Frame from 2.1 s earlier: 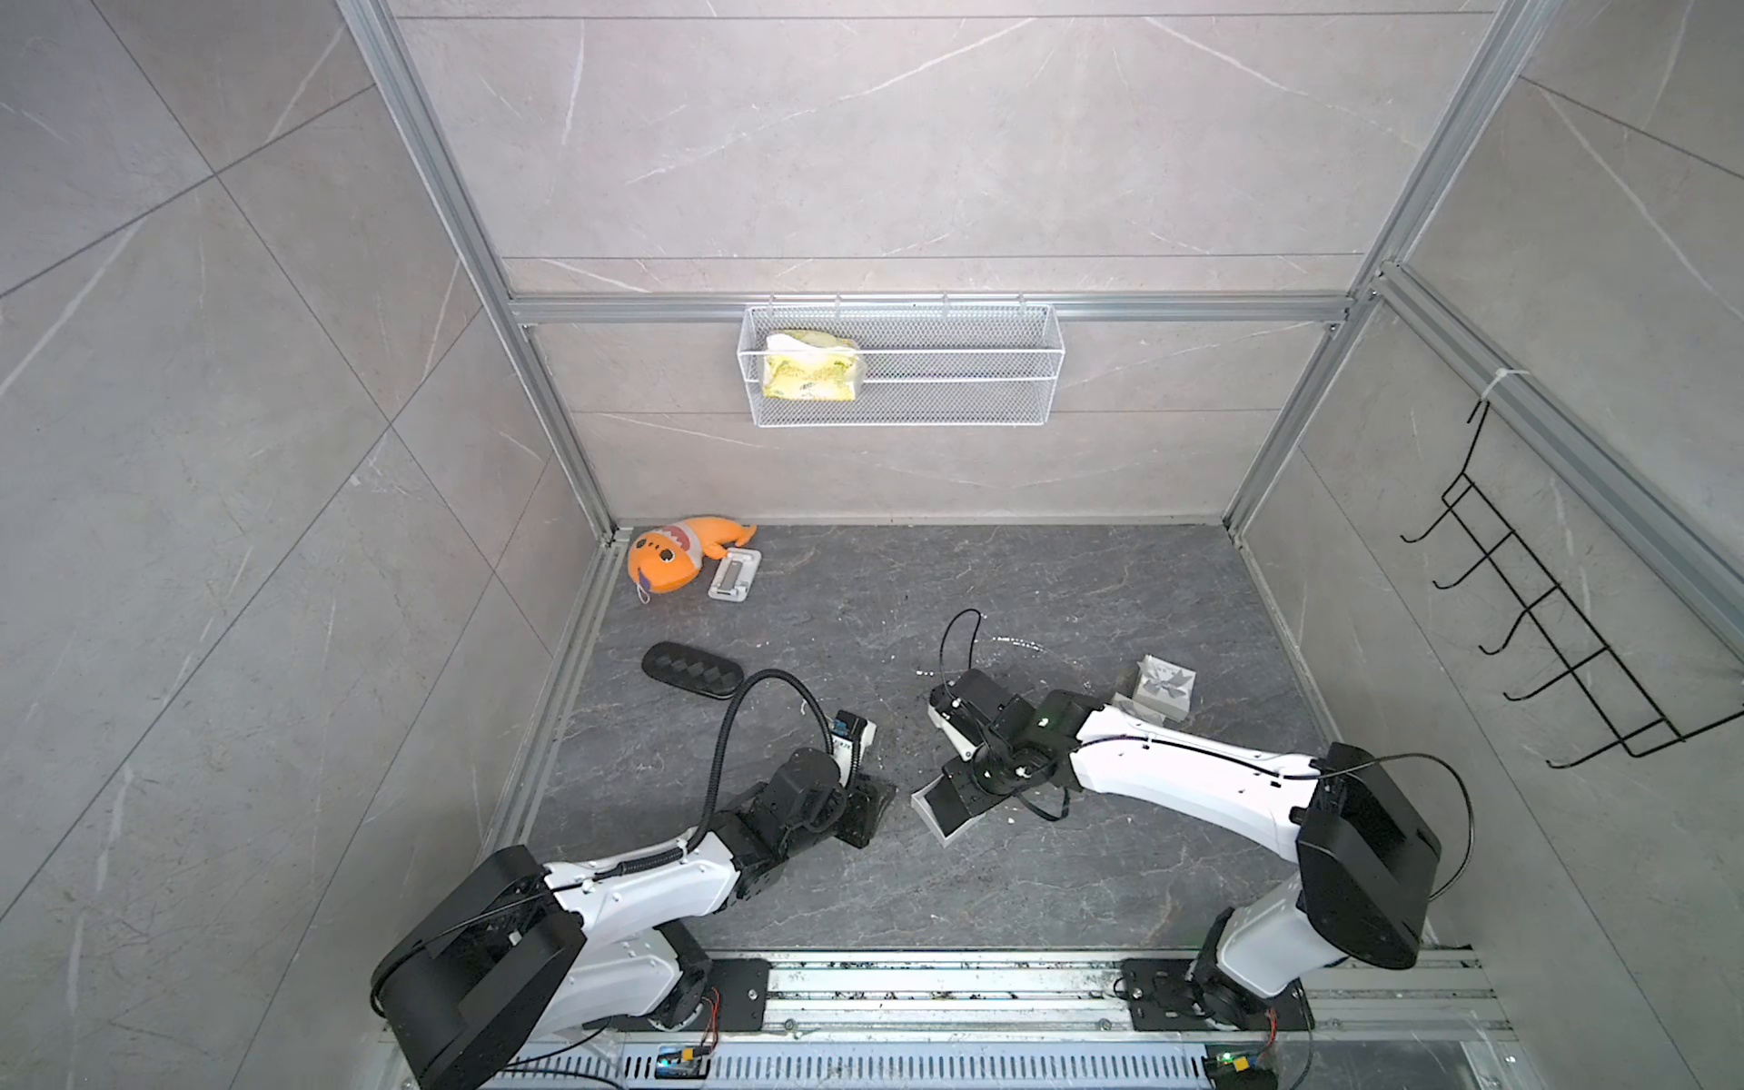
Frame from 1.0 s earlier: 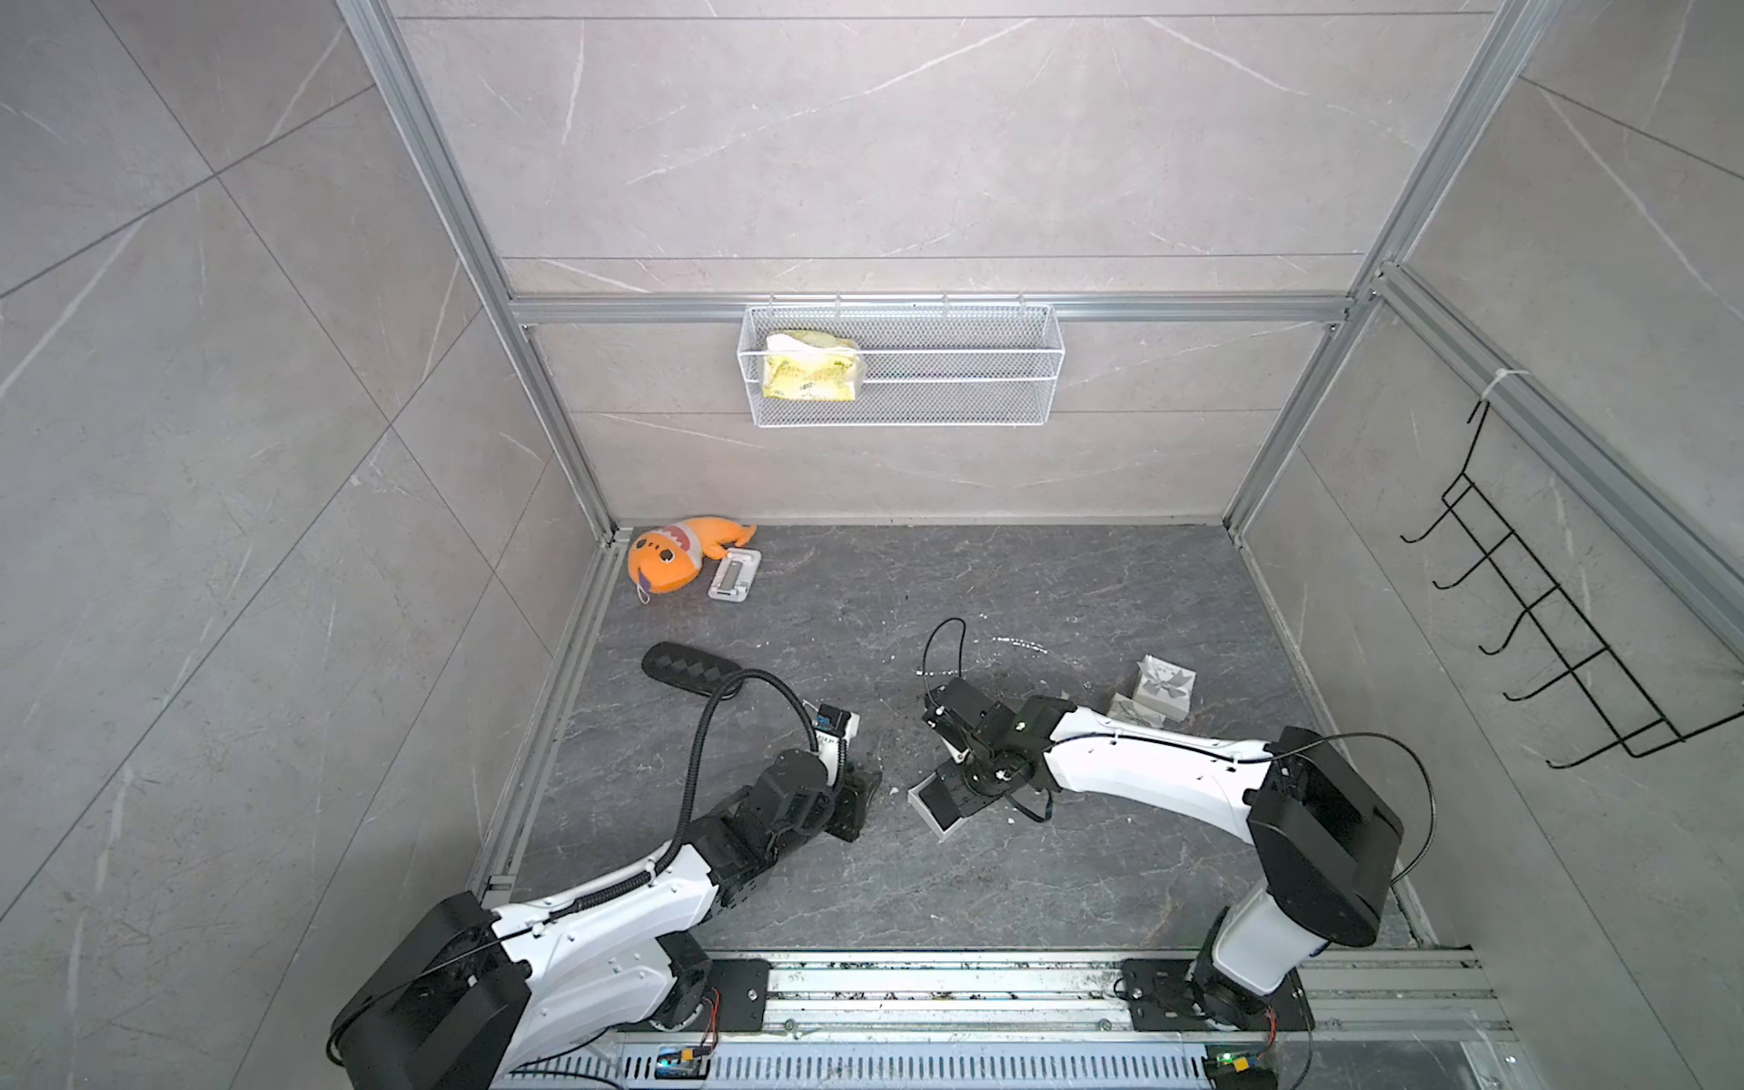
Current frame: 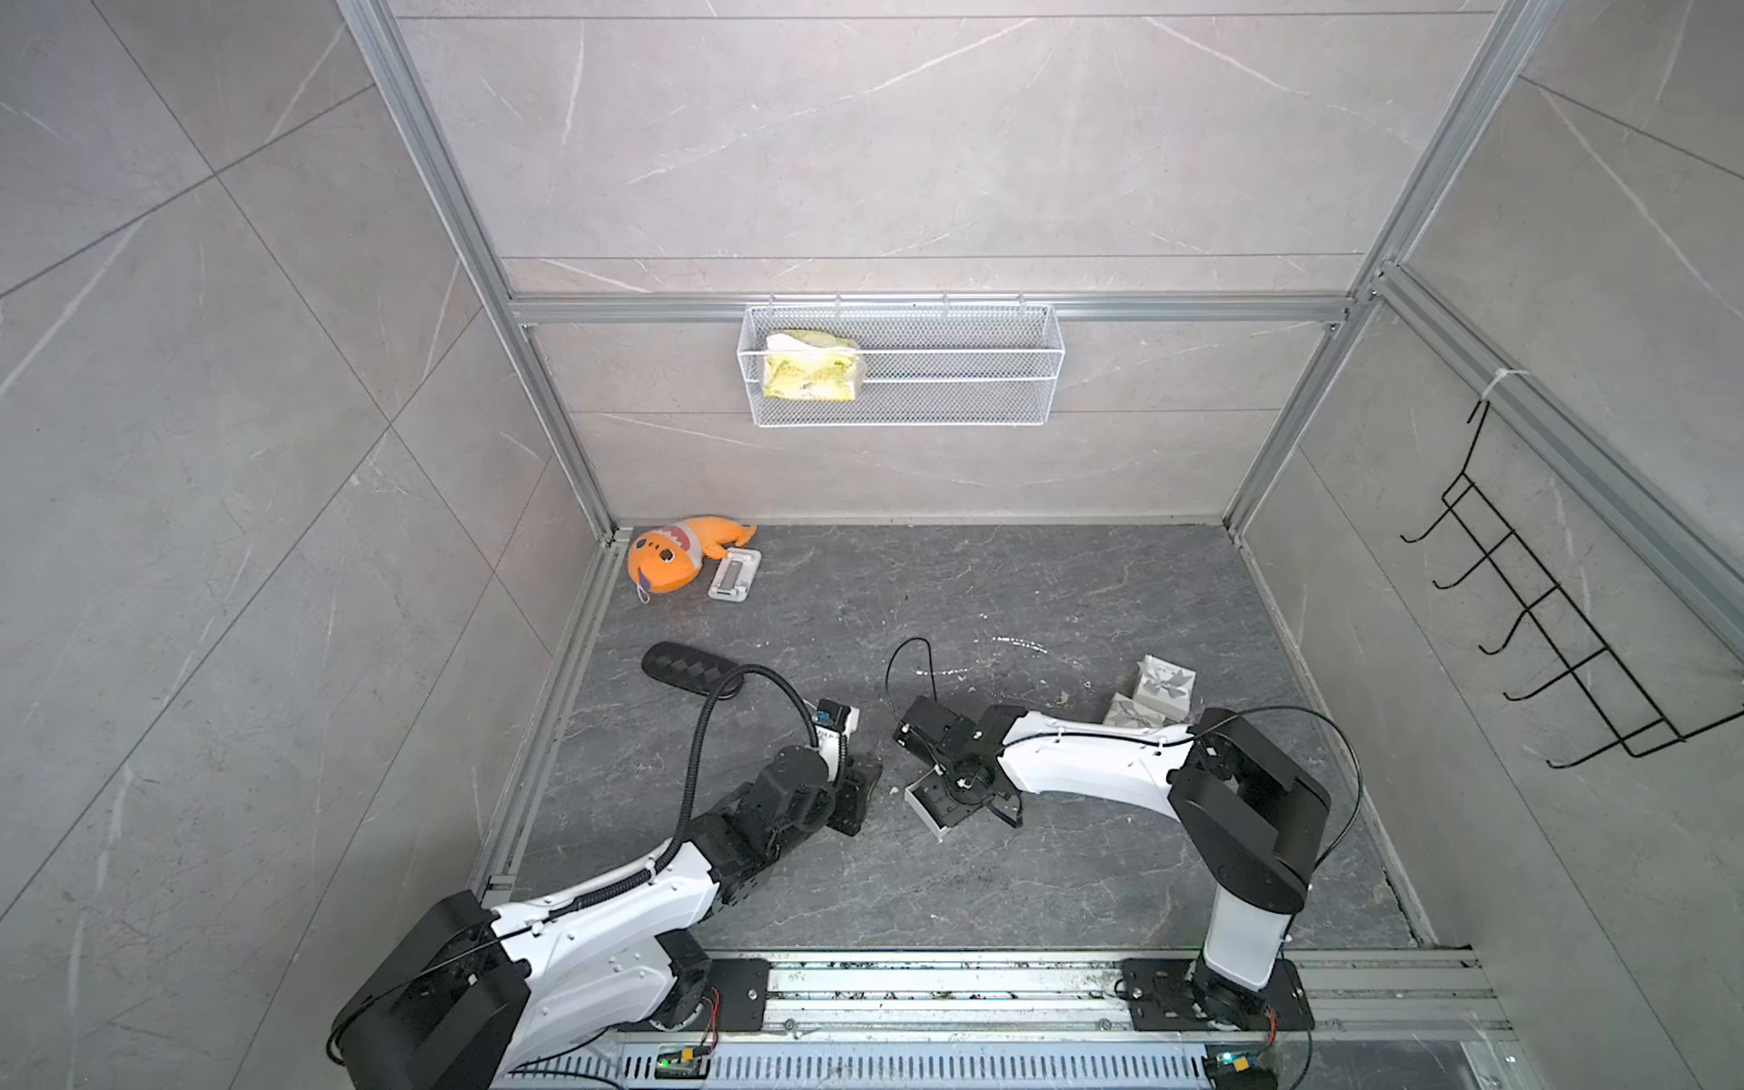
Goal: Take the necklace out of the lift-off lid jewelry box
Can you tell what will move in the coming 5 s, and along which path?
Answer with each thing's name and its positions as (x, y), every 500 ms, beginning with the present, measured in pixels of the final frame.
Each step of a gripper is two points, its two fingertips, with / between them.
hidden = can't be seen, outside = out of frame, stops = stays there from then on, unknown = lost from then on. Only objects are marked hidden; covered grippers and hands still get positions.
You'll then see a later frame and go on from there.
white jewelry box lid with bow: hidden hidden hidden (1006, 752) (1006, 752) (1006, 752) (1006, 752) (990, 750) (980, 756) (972, 764) (967, 768)
robot's left gripper: (853, 759)/(879, 769) (853, 756)/(879, 766) (849, 753)/(875, 763) (848, 756)/(878, 768) (848, 761)/(880, 775) (860, 768)/(891, 784) (875, 779)/(903, 795) (889, 781)/(916, 798) (902, 772)/(928, 788) stops
robot's right gripper: (956, 793)/(960, 791) (941, 775)/(946, 772) (933, 779)/(939, 775) (932, 737)/(973, 715) (970, 741)/(1025, 717) (984, 756)/(1035, 739) (984, 756)/(1024, 743) (976, 763)/(1014, 749) (949, 772)/(983, 763) stops

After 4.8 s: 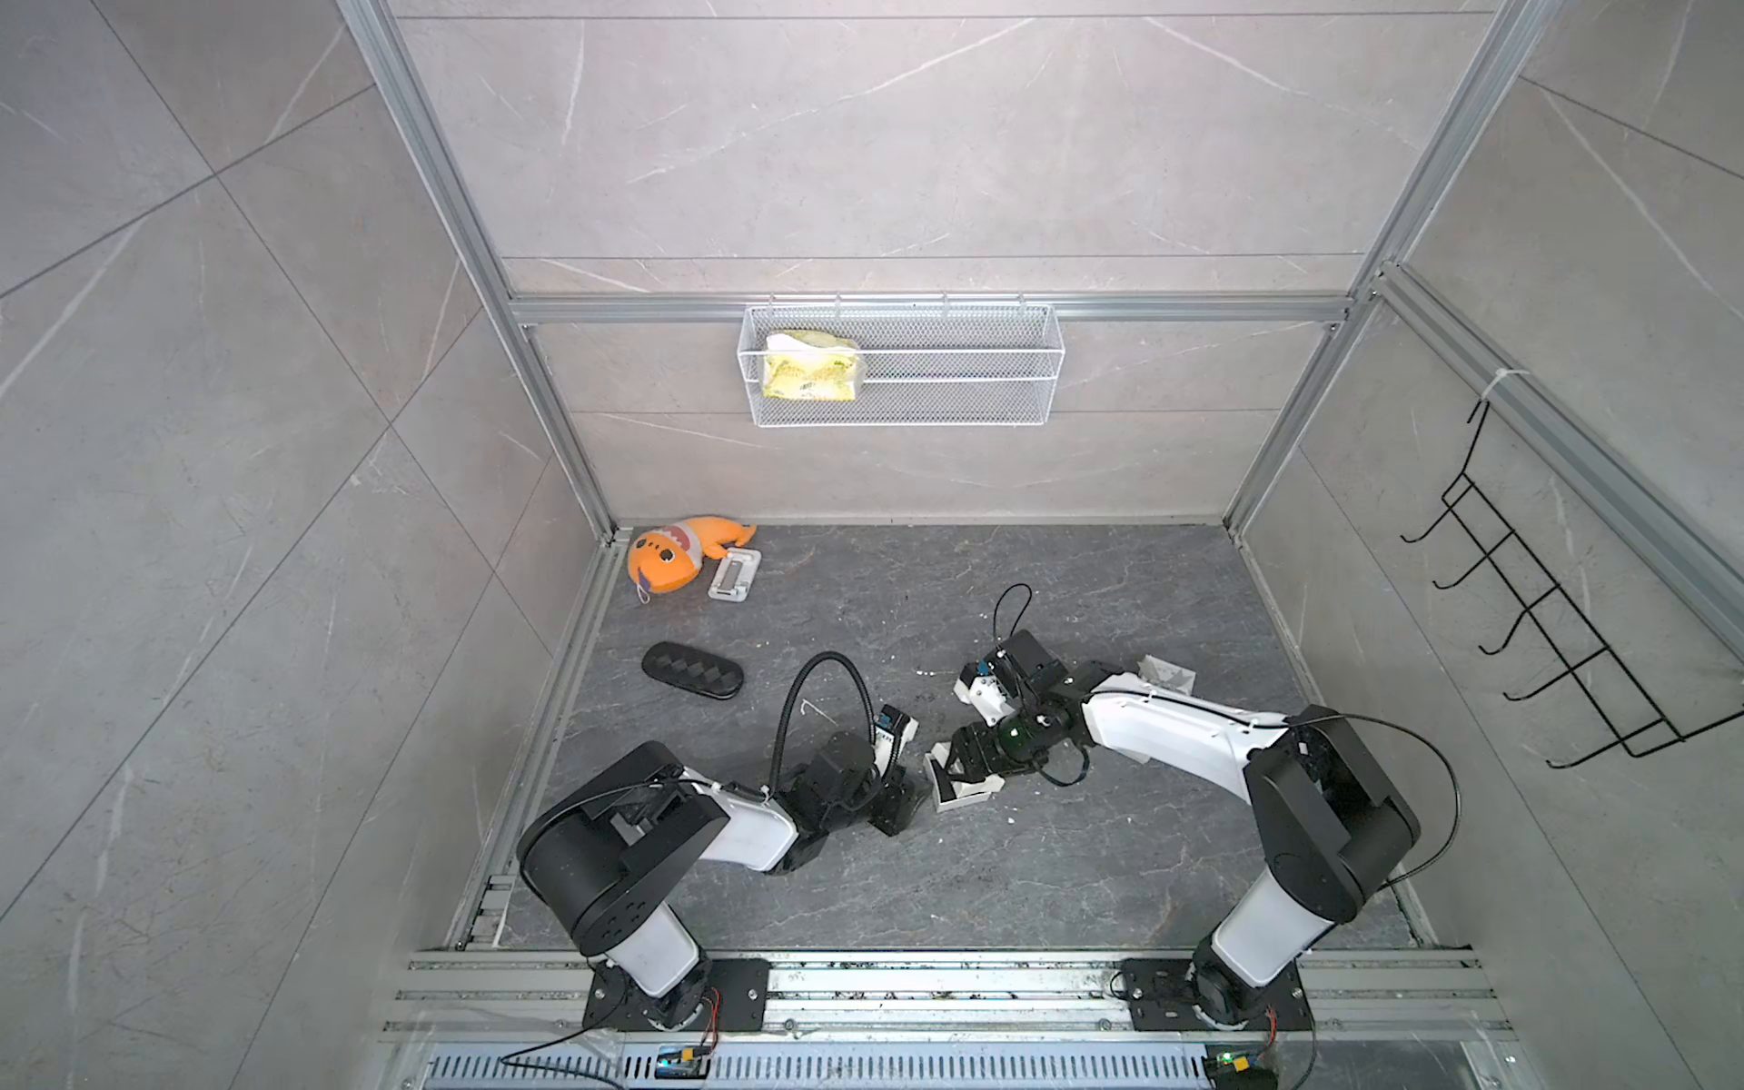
robot's right gripper: (947, 776)/(983, 770) (947, 778)/(985, 772) (948, 782)/(987, 777) (943, 793)/(987, 785) (942, 794)/(990, 783) (947, 790)/(994, 779) (961, 817)/(1014, 802) (953, 809)/(1004, 788) (951, 796)/(995, 780) (952, 779)/(994, 765) (951, 781)/(994, 764)

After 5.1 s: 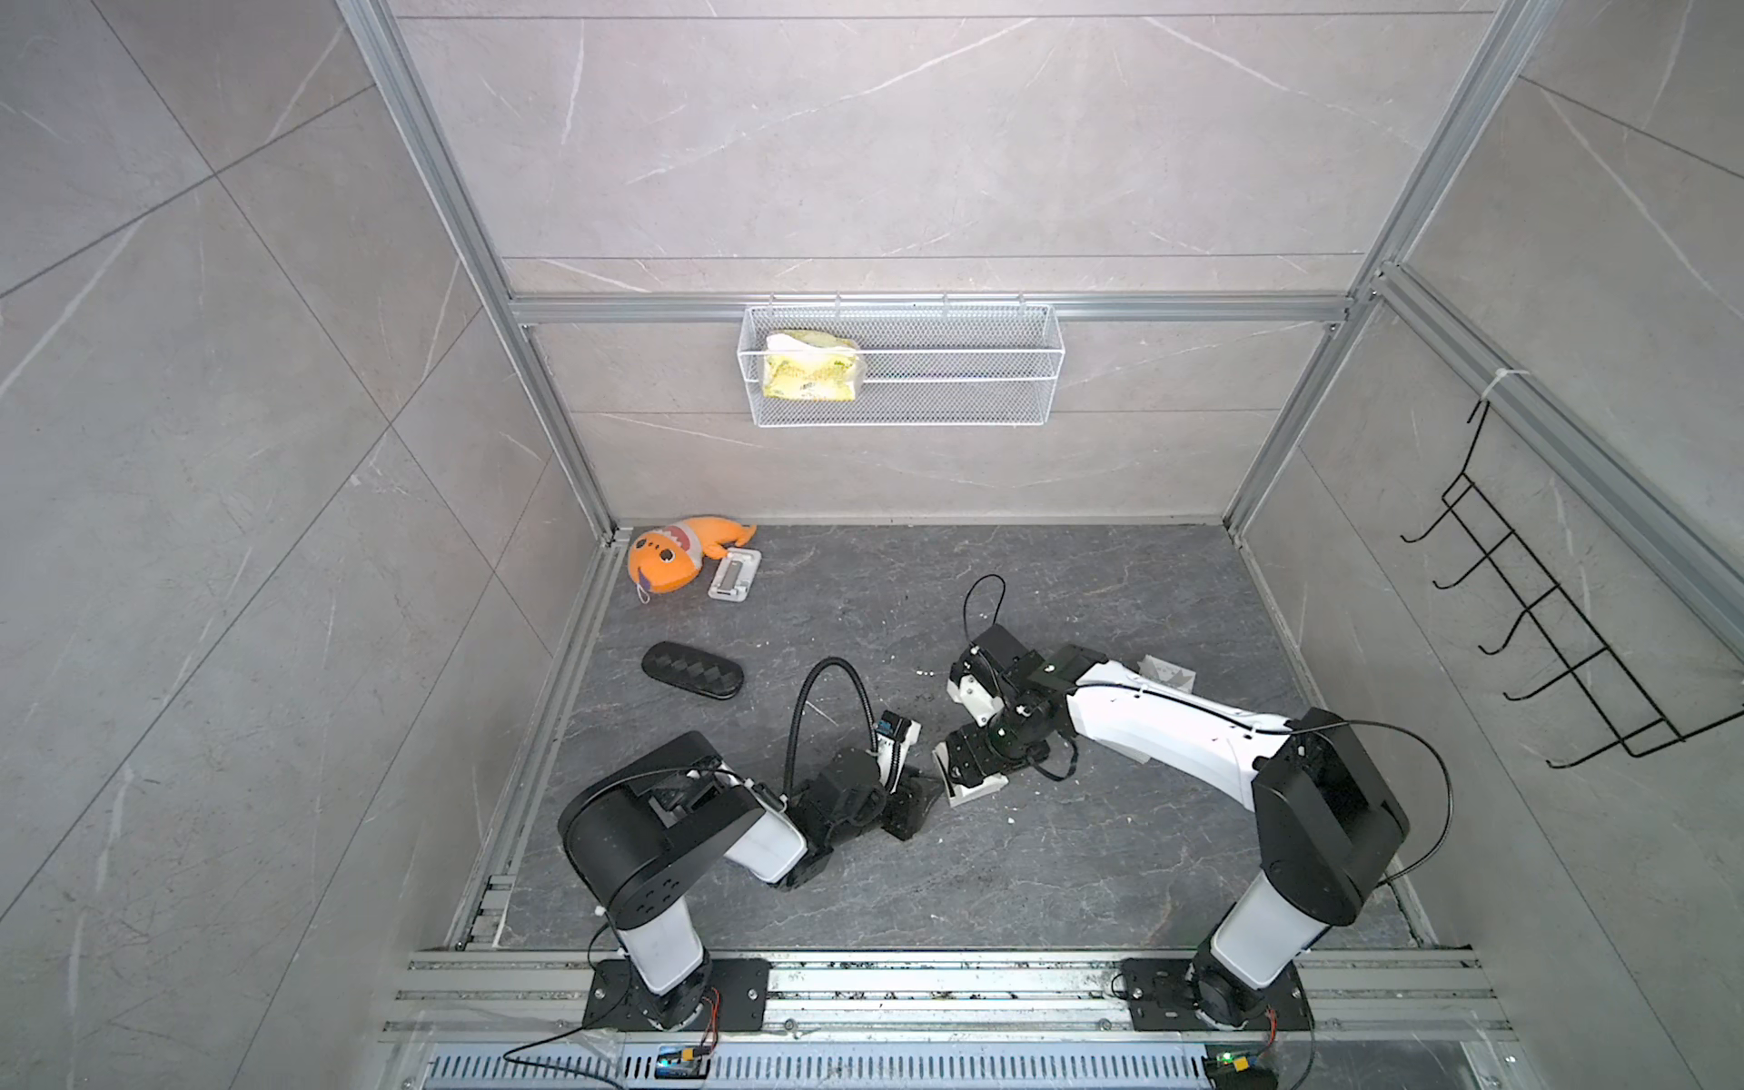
white jewelry box lid with bow: (973, 771) (979, 782) (985, 793) (989, 801) hidden hidden hidden (992, 801) (989, 775) (986, 758) (983, 758)
robot's right gripper: (952, 779)/(995, 763) (956, 780)/(999, 761) (956, 772)/(998, 757) (978, 781)/(1025, 757) (962, 810)/(1005, 768) (979, 818)/(1017, 774) (978, 822)/(1015, 779) (981, 819)/(1012, 782) (973, 772)/(1008, 750) (969, 770)/(1002, 762) (966, 759)/(999, 754)

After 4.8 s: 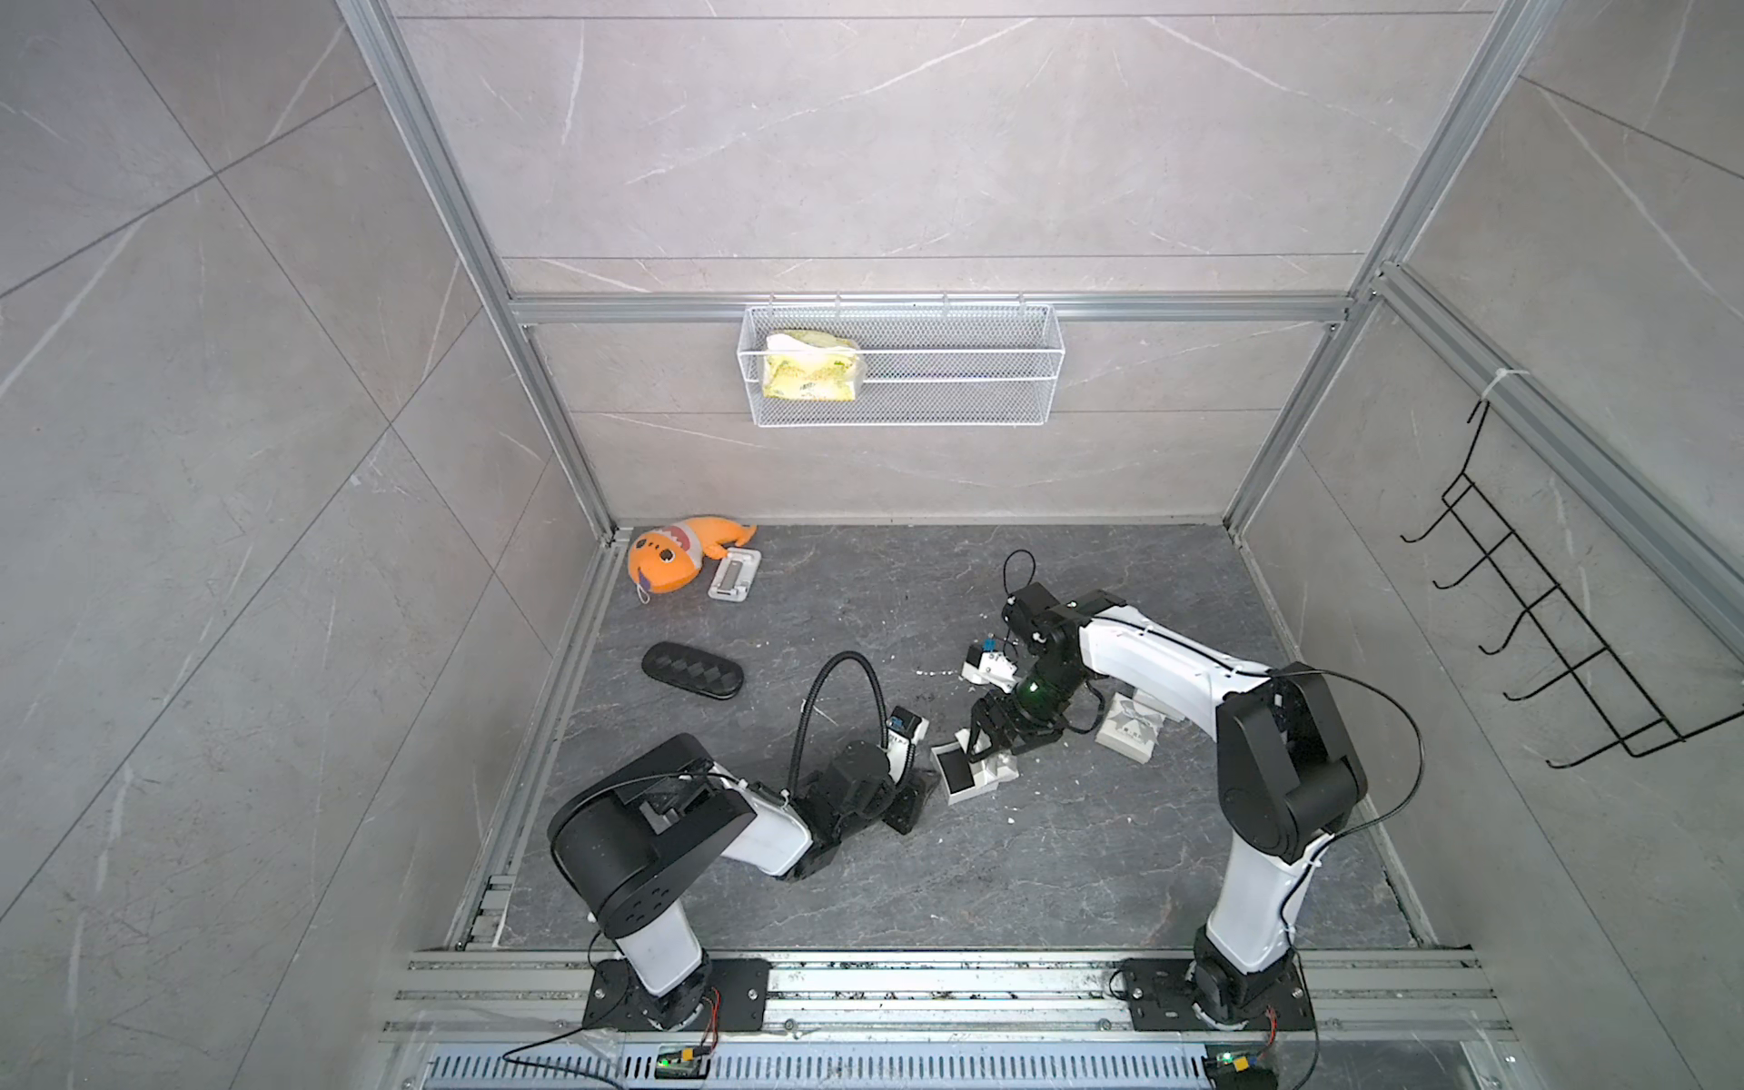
robot's left gripper: (913, 763)/(938, 779) (914, 752)/(939, 768) (915, 753)/(940, 769) (919, 756)/(943, 772) (919, 756)/(944, 772) (922, 752)/(947, 767) (905, 760)/(930, 775) (877, 734)/(906, 747) (809, 704)/(841, 711) (751, 691)/(789, 692) (671, 691)/(729, 682)
robot's right gripper: (971, 760)/(1004, 755) (964, 759)/(997, 755) (960, 755)/(994, 754) (950, 754)/(992, 751) (954, 741)/(989, 735) (947, 753)/(979, 741) (956, 743)/(991, 727) (957, 760)/(990, 744) (959, 762)/(990, 744) (958, 764)/(991, 744) (976, 675)/(1028, 652)

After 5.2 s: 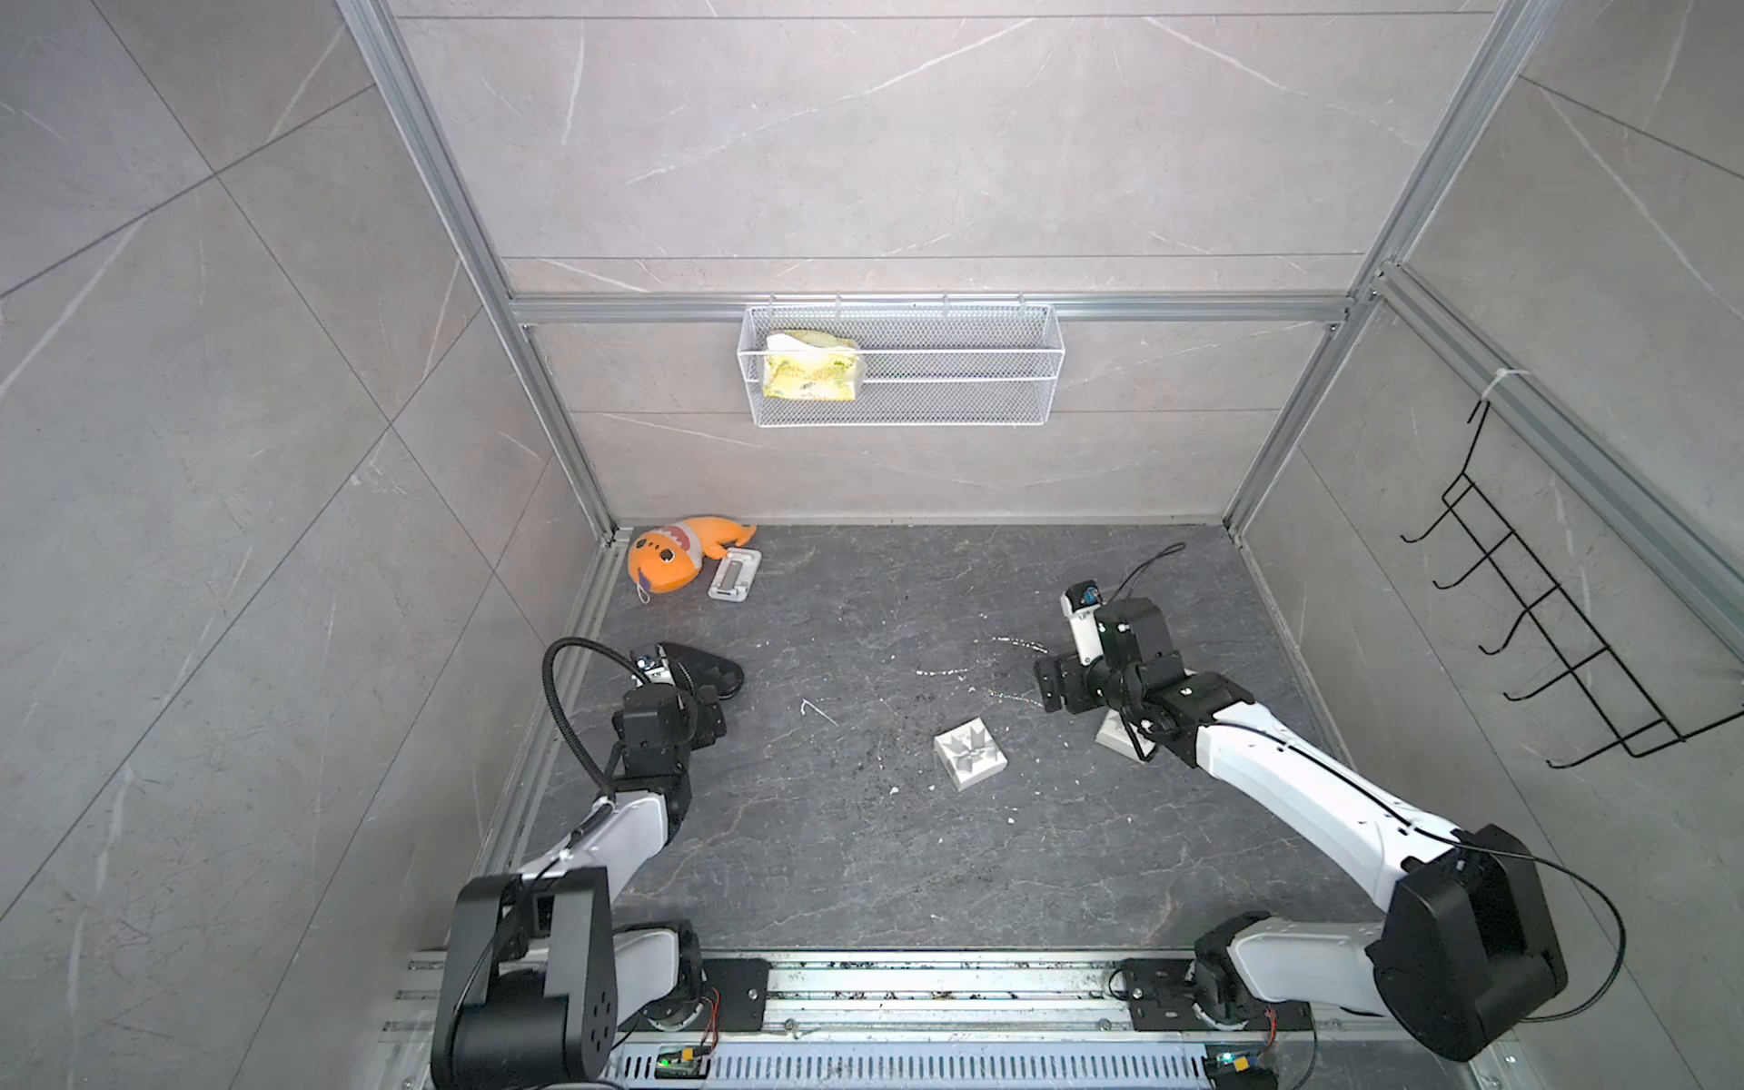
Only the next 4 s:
robot's right gripper: (1036, 670)/(1099, 651) (1096, 695)/(1162, 692) (1099, 669)/(1165, 670) stops

